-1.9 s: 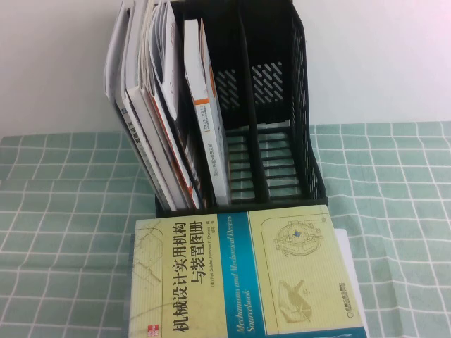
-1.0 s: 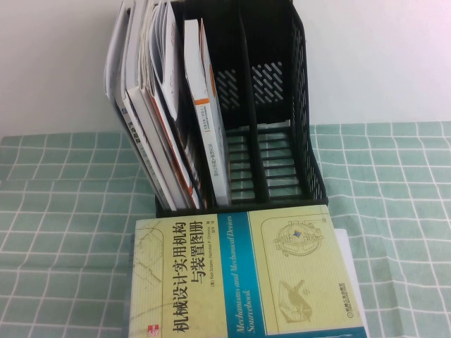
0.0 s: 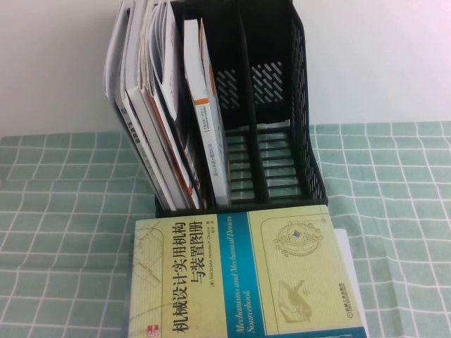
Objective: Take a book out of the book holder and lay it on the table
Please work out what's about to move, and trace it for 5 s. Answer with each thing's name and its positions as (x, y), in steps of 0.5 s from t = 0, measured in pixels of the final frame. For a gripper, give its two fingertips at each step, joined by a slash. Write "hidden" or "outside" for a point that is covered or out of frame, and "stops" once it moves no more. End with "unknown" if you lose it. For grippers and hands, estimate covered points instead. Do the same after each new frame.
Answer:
white and orange ROS book: (209, 113) (209, 113) (209, 113) (209, 113) (209, 113) (209, 113) (209, 113) (209, 113) (212, 112) (218, 111) (219, 111)
robot's left gripper: outside outside (77, 231)/(77, 231) (99, 233)/(99, 233) (106, 201)/(107, 201) (149, 98)/(149, 98) (209, 87)/(209, 87) (187, 93)/(187, 93) (198, 108)/(198, 108) (205, 102)/(205, 102) (206, 101)/(206, 101)
robot's right gripper: outside outside (417, 231)/(417, 231) (364, 238)/(364, 238) (267, 168)/(267, 168) (230, 146)/(230, 146) (231, 146)/(231, 146) (207, 166)/(218, 147) (214, 150)/(231, 131) (215, 165)/(232, 147) (224, 183)/(232, 172)

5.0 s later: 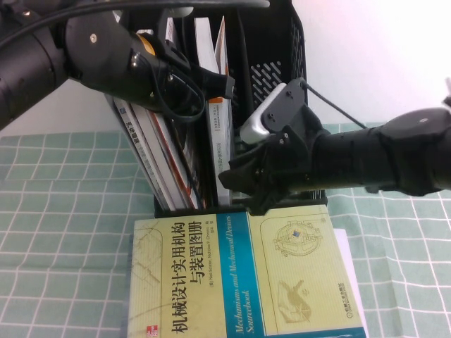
white and orange ROS book: (219, 111) (221, 111) (222, 111) (222, 111) (223, 110) (223, 110) (221, 109) (228, 94) (260, 33) (200, 43) (186, 111)
robot's left gripper: (206, 101)/(206, 101) (207, 98)/(207, 98) (208, 95)/(208, 95) (210, 95)/(210, 95) (211, 95)/(211, 95) (212, 94)/(212, 94) (213, 93)/(213, 93) (189, 30)/(189, 30) (72, 9)/(72, 9) outside outside
robot's right gripper: (224, 183)/(232, 172) (319, 242)/(320, 240) (330, 93)/(330, 93) (267, 171)/(281, 160) (209, 162)/(234, 143) (209, 157)/(234, 142) (216, 154)/(226, 149) (230, 101)/(241, 96) outside outside (167, 45)/(171, 18)

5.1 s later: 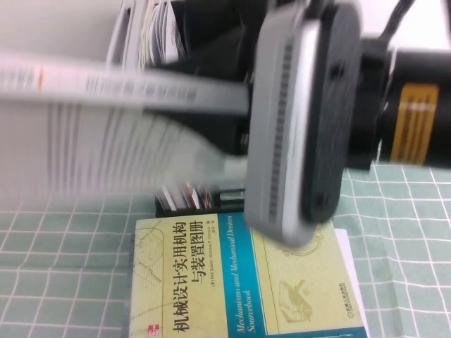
white and orange ROS book: (187, 127) (200, 155) (213, 183) (224, 203) (226, 193) (228, 183) (228, 182) (228, 179) (230, 194) (238, 238) (250, 271)
robot's right gripper: (148, 101)/(149, 74) (166, 134)/(166, 108) (221, 156)/(222, 138) (221, 177)/(221, 161) (226, 175)/(224, 160) (216, 147)/(214, 132) (212, 166)/(211, 152) (211, 167)/(210, 152) (227, 198)/(226, 183) (236, 266)/(234, 250) outside/(230, 294)

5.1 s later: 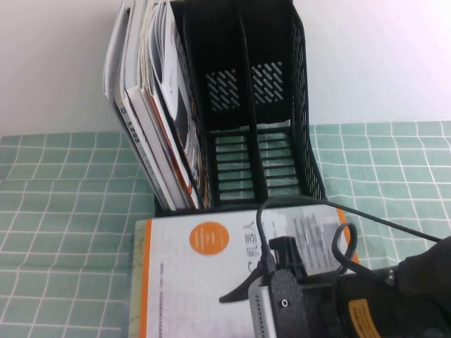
robot's right gripper: outside/(224, 306) (192, 294)/(192, 288) (367, 32)/(367, 32) outside outside outside stops

